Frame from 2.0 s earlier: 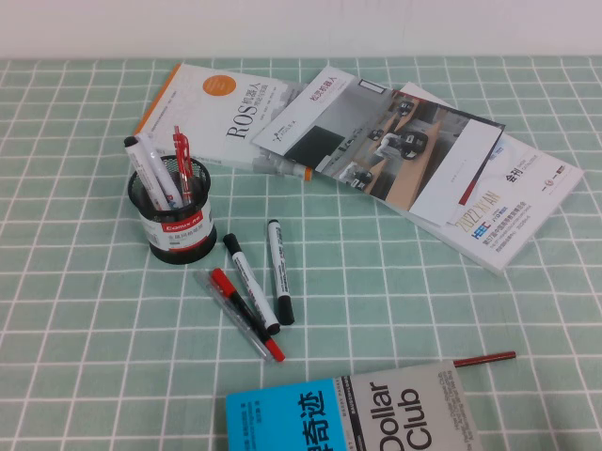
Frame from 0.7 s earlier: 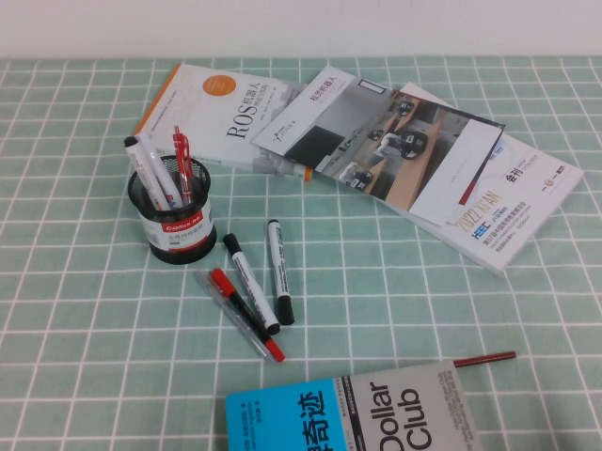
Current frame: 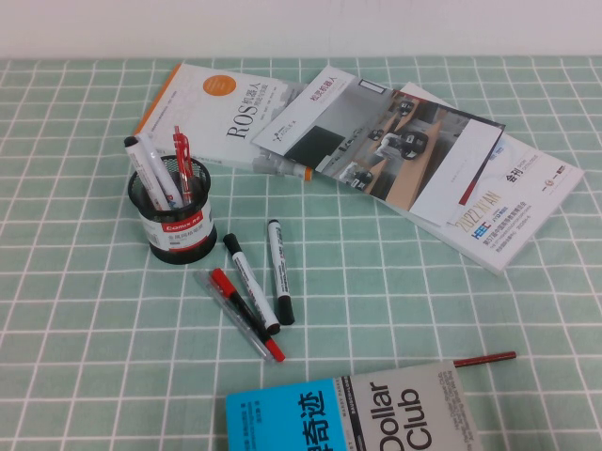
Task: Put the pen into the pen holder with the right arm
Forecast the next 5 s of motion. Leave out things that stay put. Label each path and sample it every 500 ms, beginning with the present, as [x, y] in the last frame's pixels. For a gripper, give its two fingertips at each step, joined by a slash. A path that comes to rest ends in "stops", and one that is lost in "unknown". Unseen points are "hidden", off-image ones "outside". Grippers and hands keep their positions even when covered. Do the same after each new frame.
white marker with black cap: [280, 272] [280, 272] [280, 272] [280, 272] [280, 272] [280, 272] [285, 271] [259, 186] [214, 127] [194, 139] [166, 133]
robot's right gripper: outside outside [579, 279]/[579, 279] [351, 258]/[351, 258] [270, 259]/[292, 256] [265, 266]/[289, 262] [279, 264]/[290, 262] [248, 175]/[260, 171] [180, 124]/[194, 120] [194, 119]/[206, 115] [147, 112]/[159, 106]

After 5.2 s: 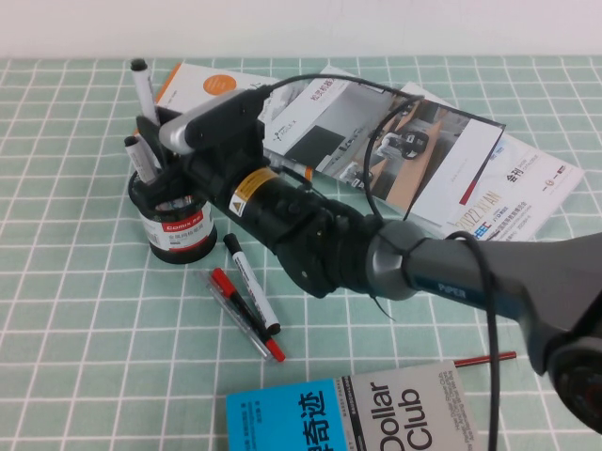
white marker with black cap: [155, 131] [160, 163] [169, 190] stops
robot's right gripper: [147, 122]/[158, 117] [153, 159]/[168, 150] [158, 154]/[188, 140] [273, 107]/[273, 107] [582, 265]/[582, 265] outside outside outside outside stops

